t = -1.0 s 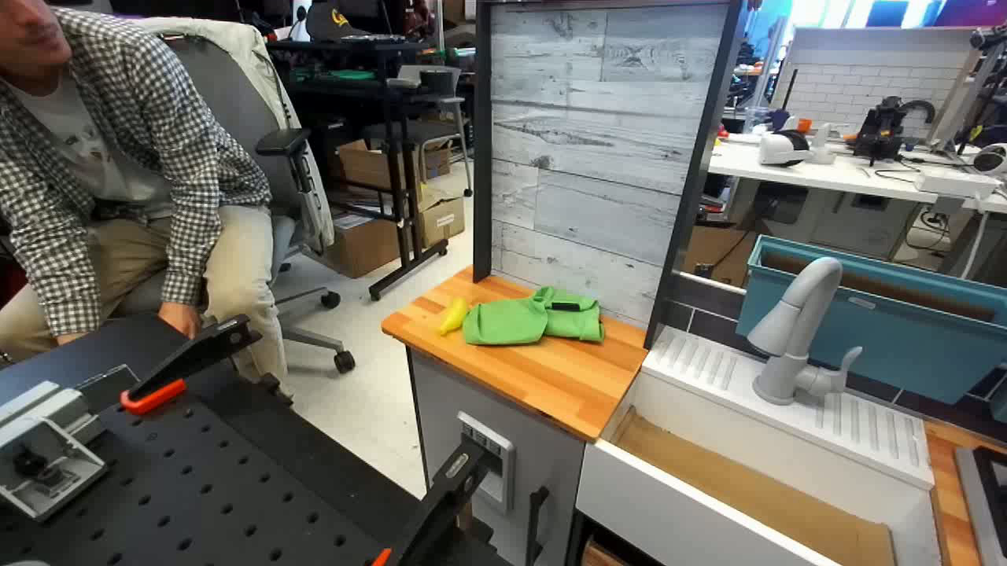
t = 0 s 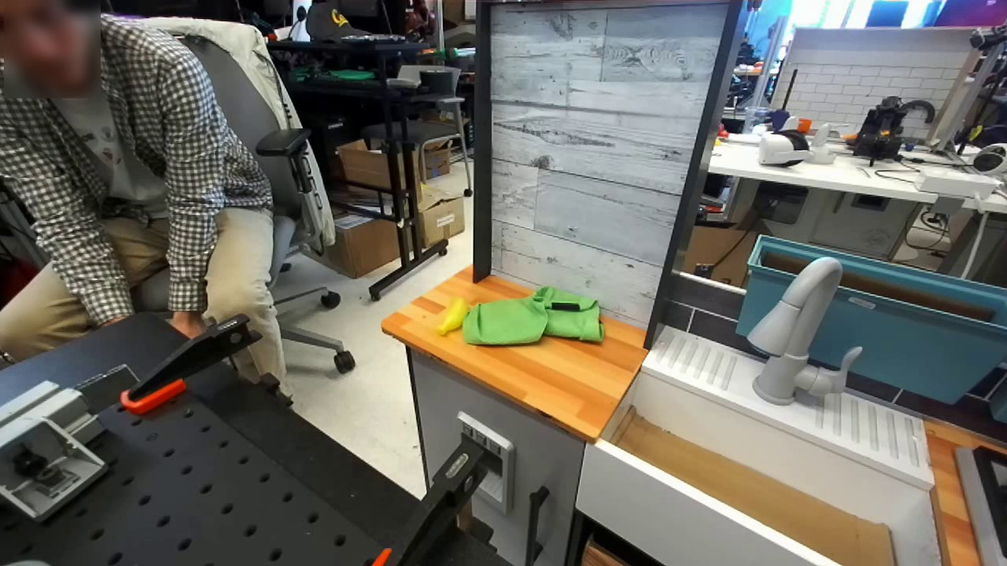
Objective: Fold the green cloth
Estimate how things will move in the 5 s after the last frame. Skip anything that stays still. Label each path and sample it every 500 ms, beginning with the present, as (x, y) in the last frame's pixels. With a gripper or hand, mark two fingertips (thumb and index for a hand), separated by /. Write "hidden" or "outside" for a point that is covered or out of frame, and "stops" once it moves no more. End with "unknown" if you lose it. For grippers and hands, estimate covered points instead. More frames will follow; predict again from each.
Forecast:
dark laptop with stickers: hidden hidden (68, 297) (104, 264) (141, 230) (156, 203) (147, 183) (128, 171) (89, 174) (100, 186) (123, 189)
hand on the left: (126, 336)/(115, 354) outside outside outside outside (104, 191)/(96, 206) (118, 124)/(108, 136) (110, 81)/(99, 92) (59, 84)/(48, 100) (25, 130)/(13, 141) (68, 156)/(55, 166)
hand on the right: (173, 330)/(195, 344) (120, 285)/(139, 305) (78, 243)/(94, 266) (111, 215)/(116, 236) (143, 188)/(138, 206) (137, 182)/(127, 199) (86, 201)/(78, 218) (75, 205)/(69, 221) (142, 177)/(139, 190) (198, 158)/(196, 172) (222, 145)/(219, 156)
gripper: outside/(102, 4) (313, 77)/(242, 68) (428, 153)/(367, 134) (498, 222)/(449, 195) (508, 292)/(467, 260) (510, 328)/(472, 296) (499, 349)/(464, 319) (493, 344)/(466, 322) (493, 336)/(485, 330) (488, 336)/(487, 335) (481, 333)/(480, 332)

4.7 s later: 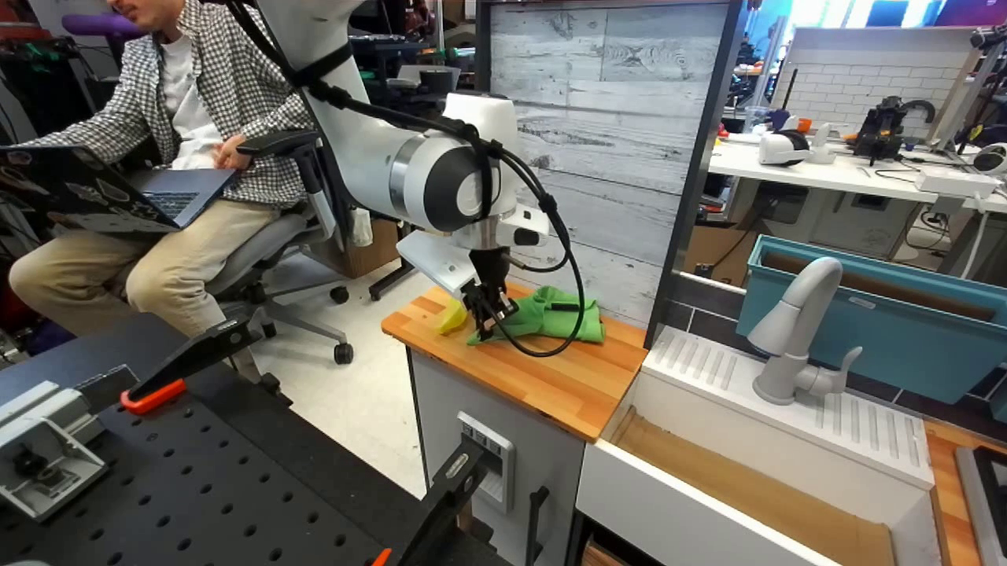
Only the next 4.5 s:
green cloth: (538, 318) (543, 313) (556, 304) (573, 293) (580, 302) (584, 309) (587, 316) (585, 314) (579, 311) (576, 310)
dark laptop with stickers: (110, 192) (129, 187) (179, 184) (244, 182) (265, 180) stops
gray office chair: (230, 209) (220, 209) (205, 210) (187, 212) (172, 215) stops
hand on the left: (16, 151)/(3, 159) (94, 159)/(81, 169) (149, 165)/(147, 175) (192, 170)/(207, 177) (216, 170)/(233, 175) (213, 168)/(231, 172) stops
hand on the right: (216, 152)/(214, 167) (225, 141)/(221, 151) (240, 134)/(234, 146) (257, 131)/(251, 145) (262, 136)/(256, 152) stops
gripper: (486, 337)/(485, 336) (485, 320)/(483, 319) (516, 269)/(515, 268) (558, 261)/(557, 259) (583, 280)/(582, 278) (586, 304)/(585, 303) (592, 322)/(591, 320) (595, 332)/(586, 311) (597, 332)/(579, 294) (610, 317)/(588, 278)

